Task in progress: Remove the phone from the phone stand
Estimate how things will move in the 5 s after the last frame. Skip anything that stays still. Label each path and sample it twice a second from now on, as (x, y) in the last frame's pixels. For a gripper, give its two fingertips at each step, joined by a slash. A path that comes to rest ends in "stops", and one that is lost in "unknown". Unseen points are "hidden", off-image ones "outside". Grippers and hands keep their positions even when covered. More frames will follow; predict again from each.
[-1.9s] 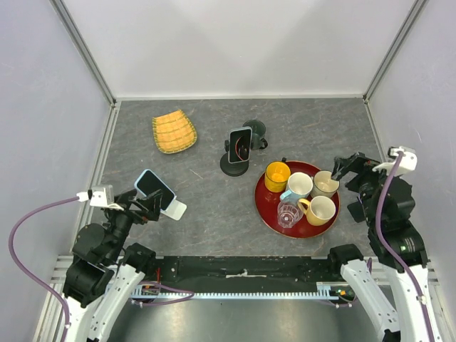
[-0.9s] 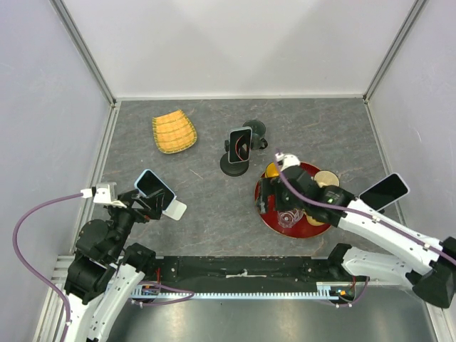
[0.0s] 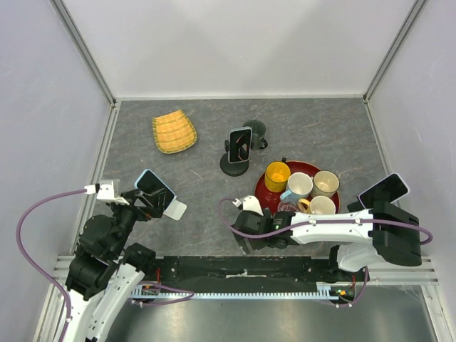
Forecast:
red round tray: (297, 199) (301, 195) (304, 191) (304, 191) (304, 191) (305, 187) (306, 172) (309, 144) (311, 126) stops
bright yellow mug: (277, 176) (281, 172) (284, 168) (284, 168) (284, 168) (285, 164) (287, 149) (292, 123) (296, 105) stops
light blue mug: (298, 187) (302, 183) (306, 178) (306, 177) (306, 177) (307, 173) (308, 157) (311, 130) (314, 112) stops
beige mug: (325, 185) (328, 180) (332, 176) (332, 176) (332, 176) (332, 172) (333, 158) (335, 132) (337, 114) stops
pale yellow mug: (319, 210) (323, 206) (330, 201) (335, 199) (335, 199) (335, 195) (334, 179) (335, 150) (337, 131) stops
clear drinking glass: (289, 214) (289, 213) hidden hidden (308, 206) (308, 201) (309, 185) (310, 155) (312, 137) hidden hidden
robot's left gripper: (140, 188)/(164, 188) (140, 188)/(164, 188) (140, 188)/(164, 188) (140, 188)/(163, 188) (140, 188)/(163, 188) (140, 188)/(163, 188) (139, 188)/(163, 188) (139, 189)/(162, 188) (139, 188)/(162, 188) (137, 188)/(161, 187) (136, 190)/(159, 180)
robot's right gripper: (243, 246)/(264, 235) (251, 236)/(274, 231) (270, 215)/(294, 212) (263, 213)/(287, 212) (267, 233)/(291, 232) (272, 229)/(297, 231) (281, 206)/(304, 210) (284, 174)/(306, 179) (290, 150)/(311, 153) (294, 134)/(318, 137) (298, 144)/(323, 144)

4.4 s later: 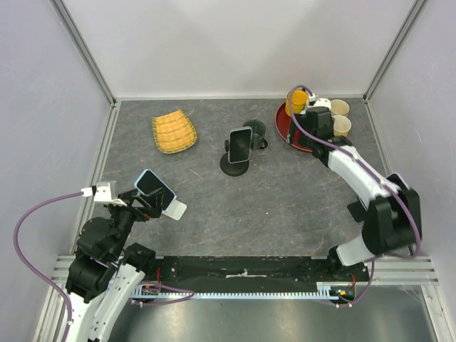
phone in light blue case: (155, 190) (155, 190) (155, 190) (155, 190) (155, 190) (155, 190) (155, 190) (156, 190) (156, 191) (155, 191) (153, 180)
robot's left gripper: (138, 188)/(161, 188) (137, 190)/(160, 181) (130, 186)/(154, 172) (124, 174)/(150, 165) (133, 171)/(156, 166) (141, 171)/(158, 166) (143, 171)/(157, 168) (144, 175)/(156, 172) (149, 176)/(154, 174) (148, 176)/(151, 175) (145, 162)/(148, 162)
robot's right gripper: (292, 136)/(315, 138) (300, 140)/(325, 141) (281, 163)/(304, 158) (277, 169)/(300, 162) (266, 175)/(288, 165) (265, 176)/(287, 164) (264, 177)/(286, 165) (263, 179)/(285, 166) (263, 179)/(284, 166) (259, 182)/(280, 168) (248, 184)/(265, 167)

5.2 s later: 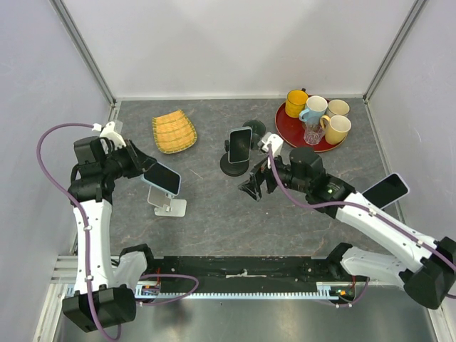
phone in light blue case: (161, 177) (190, 180) (215, 187) (219, 188) (220, 188) (241, 193) (291, 179) (314, 174) (321, 172) (325, 173) (327, 173)
robot's left gripper: (153, 161)/(155, 160) (183, 162)/(184, 161) (211, 168)/(212, 167) (216, 167)/(218, 166) (217, 167)/(218, 166) (197, 155)/(214, 151) (162, 158)/(185, 158) (158, 165)/(182, 167) (158, 162)/(182, 165) stops
robot's right gripper: (239, 186)/(254, 168) (221, 198)/(231, 177) (214, 200)/(224, 178) (214, 198)/(226, 177) (216, 200)/(228, 182) (234, 206)/(248, 191) (282, 186)/(302, 187) (305, 179)/(324, 184) (310, 174)/(329, 179) (315, 178)/(334, 183) (316, 179)/(336, 183)

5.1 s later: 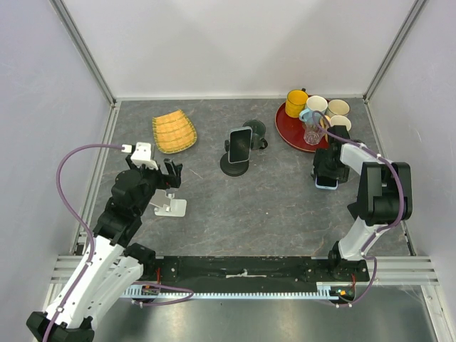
robot's left gripper: (157, 161)/(180, 164) (155, 161)/(179, 163) (155, 161)/(179, 163) (159, 161)/(183, 165) (162, 163)/(187, 169) (166, 164)/(191, 171) (170, 165)/(195, 173) (174, 167)/(198, 175) stops
robot's right gripper: (316, 179)/(335, 183) (315, 179)/(336, 184) (318, 173)/(340, 180) (359, 122)/(388, 132) (399, 155)/(426, 174) (391, 159)/(416, 175) (393, 170)/(418, 188) (397, 172)/(416, 194) (385, 174)/(404, 195) (380, 183)/(398, 204) (381, 182)/(397, 200)

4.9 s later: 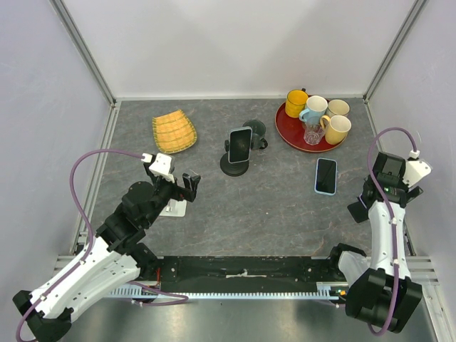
phone in lavender case: (383, 193) (383, 176) (363, 165) (322, 163) (301, 172) (301, 174) (302, 175) (302, 175) (303, 174) (305, 174) (308, 173)
robot's right gripper: (381, 182)/(397, 201) (386, 167)/(405, 186) (359, 149)/(382, 161) (312, 154)/(334, 159) (290, 164)/(310, 167) (290, 170)/(310, 171) (294, 171)/(313, 172) (294, 171)/(313, 173) (294, 170)/(315, 172) (297, 169)/(317, 170) (299, 168)/(319, 167)

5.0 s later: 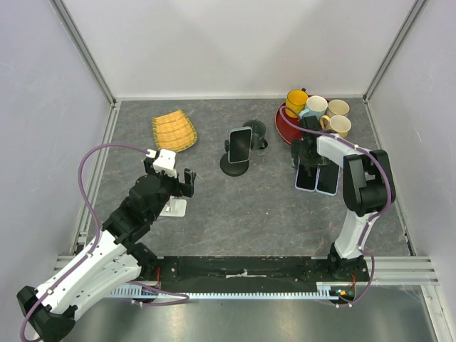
phone in grey case: (240, 145) (240, 145) (240, 145) (239, 146) (234, 154) (219, 167) (215, 172) (216, 172) hidden hidden hidden
black round-base phone stand: (234, 159) (234, 159) (234, 159) (234, 160) (234, 165) (225, 178) (222, 182) stops
robot's left gripper: (170, 166)/(194, 173) (176, 168)/(199, 175) (186, 165)/(209, 172) (184, 169)/(207, 175) (185, 169)/(208, 174) (185, 167)/(208, 173) (184, 166)/(206, 173) (190, 163)/(213, 168) (204, 158)/(231, 161) (205, 158)/(232, 160) (205, 162)/(228, 164)
robot's right gripper: (299, 168)/(320, 167) (286, 153)/(307, 149) (253, 145)/(265, 134) (237, 142)/(243, 133) (237, 145)/(238, 143) (220, 165)/(221, 163) (209, 170)/(220, 161) (231, 142)/(252, 130) (260, 149)/(281, 143) (258, 162)/(279, 155) (256, 166)/(276, 159)

